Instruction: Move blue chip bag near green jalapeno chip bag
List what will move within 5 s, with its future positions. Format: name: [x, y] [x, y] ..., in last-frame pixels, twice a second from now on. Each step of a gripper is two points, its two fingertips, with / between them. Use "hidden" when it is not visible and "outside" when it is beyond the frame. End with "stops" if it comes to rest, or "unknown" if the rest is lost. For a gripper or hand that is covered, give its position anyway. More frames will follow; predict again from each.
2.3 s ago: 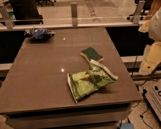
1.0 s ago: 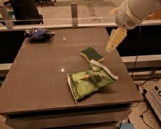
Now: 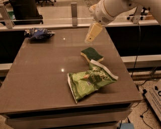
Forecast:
robot gripper: [87, 42]/[90, 9] [79, 41]/[82, 10] [65, 40]/[69, 11] [58, 42]/[62, 14] [51, 44]/[55, 17] [45, 45]/[49, 19] [41, 43]/[44, 22] [40, 37]/[41, 27] [41, 34]/[42, 29] [43, 31]/[44, 27] [44, 28]/[45, 24]

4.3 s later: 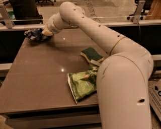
blue chip bag: [38, 35] [39, 33] [39, 31] [42, 36] [46, 45] [51, 54] [56, 60] [61, 64] [63, 64] [65, 64] [67, 64]
robot gripper: [42, 33]/[43, 29] [44, 29]/[44, 25] [45, 25]/[46, 21] [48, 30]/[49, 25] [52, 38]/[53, 33] [57, 46]/[58, 41] [62, 52]/[63, 47] [68, 57]/[68, 52] [71, 60]/[71, 53] [73, 62]/[72, 52] [75, 64]/[73, 52]

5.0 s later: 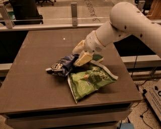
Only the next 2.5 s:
robot gripper: [75, 64]/[73, 52] [79, 65]/[78, 45] [83, 65]/[82, 37] [88, 62]/[89, 30] [94, 55]/[99, 24] [99, 50]/[108, 19]

